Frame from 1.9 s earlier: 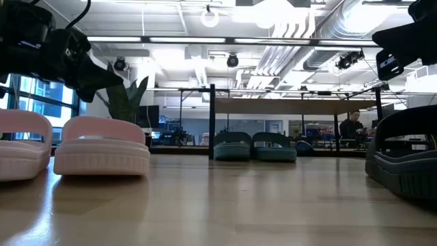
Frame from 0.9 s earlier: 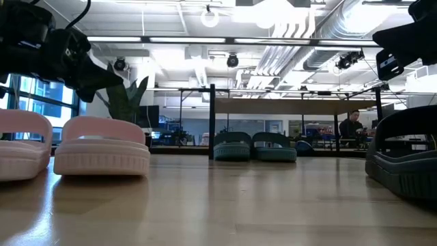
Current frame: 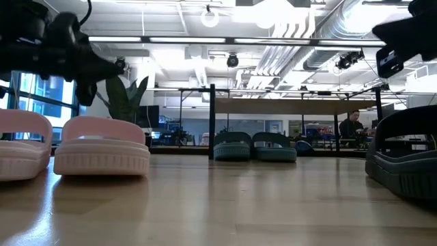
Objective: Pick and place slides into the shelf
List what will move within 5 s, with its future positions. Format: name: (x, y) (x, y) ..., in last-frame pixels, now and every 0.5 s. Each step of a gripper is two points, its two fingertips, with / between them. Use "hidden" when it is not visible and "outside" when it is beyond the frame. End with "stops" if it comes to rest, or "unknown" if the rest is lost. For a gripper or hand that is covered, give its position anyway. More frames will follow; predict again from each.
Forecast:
robot's left gripper: (126, 55)/(126, 55) (126, 26)/(126, 26) outside outside outside outside outside outside outside outside outside
robot's right gripper: (375, 25)/(375, 25) outside outside outside outside outside outside outside outside outside outside

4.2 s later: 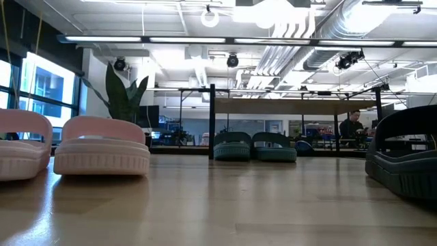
black slide sandal: (412, 154) (412, 154) (412, 154) (412, 154) (412, 154) (412, 154) (412, 154) (412, 154) (402, 155) (376, 156) (349, 157)

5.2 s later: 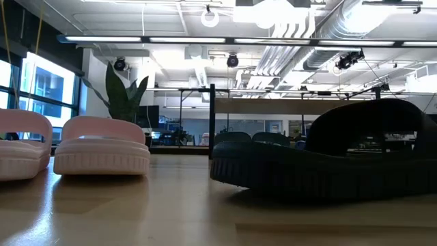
black slide sandal: hidden hidden hidden (290, 4) (317, 44) (330, 72) (339, 88) (342, 88) (343, 89) stops
robot's right gripper: outside outside outside (297, 5)/(297, 5) (314, 47)/(314, 47) (329, 79)/(329, 79) (331, 88)/(331, 88) (334, 87)/(334, 87) (335, 89)/(335, 89) (335, 93)/(335, 91) (336, 92)/(337, 87)

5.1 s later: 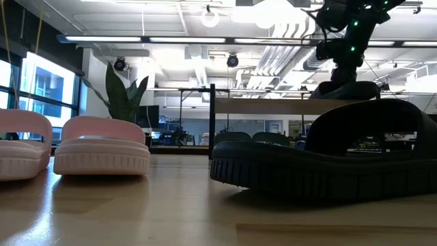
black slide sandal: (339, 157) (339, 157) (339, 157) (339, 157) (339, 157) (339, 157) (339, 157) (339, 157) (338, 147) (336, 127) hidden
robot's left gripper: outside outside outside outside outside outside (383, 33)/(366, 47) (374, 83)/(362, 101) (386, 79)/(382, 88) (372, 56)/(372, 57) outside
robot's right gripper: (337, 89)/(338, 84) (351, 80)/(353, 77) (357, 28)/(358, 33) outside outside/(424, 4) (419, 7)/(420, 15) stops

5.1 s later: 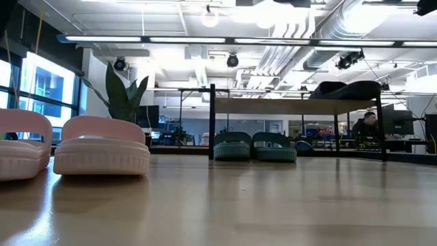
black slide sandal: hidden hidden hidden (259, 30) (270, 47) (281, 65) (286, 82) (286, 84) (284, 88) stops
robot's left gripper: outside outside outside (257, 24)/(257, 24) (271, 43)/(271, 43) (278, 53)/(278, 53) (279, 68)/(279, 68) (280, 69)/(282, 71) (272, 66)/(279, 71) (272, 64)/(281, 71) (272, 63)/(282, 72)
robot's right gripper: (419, 7)/(420, 14) (418, 7)/(419, 14) (417, 10)/(419, 16) (412, 12)/(415, 17) (415, 13)/(419, 18) stops

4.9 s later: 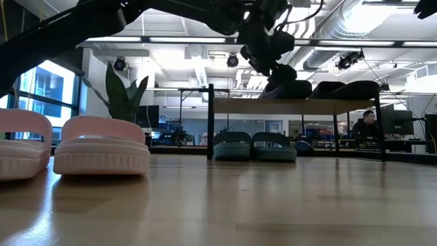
black slide sandal: (286, 88) (286, 89) (286, 89) (286, 89) (286, 89) (286, 89) (288, 89) (290, 88) (294, 88) (301, 88) (307, 88)
robot's left gripper: (271, 64)/(281, 72) (276, 56)/(286, 65) (269, 13)/(280, 11) outside outside outside outside outside outside stops
robot's right gripper: (416, 13)/(419, 18) (416, 13)/(419, 18) (404, 3)/(406, 10) (346, 15)/(347, 19) (314, 43)/(313, 42) (293, 71)/(292, 69) (283, 84)/(282, 81) (284, 84)/(284, 84) (293, 78)/(293, 78) (296, 81)/(296, 81) (300, 83)/(300, 83)

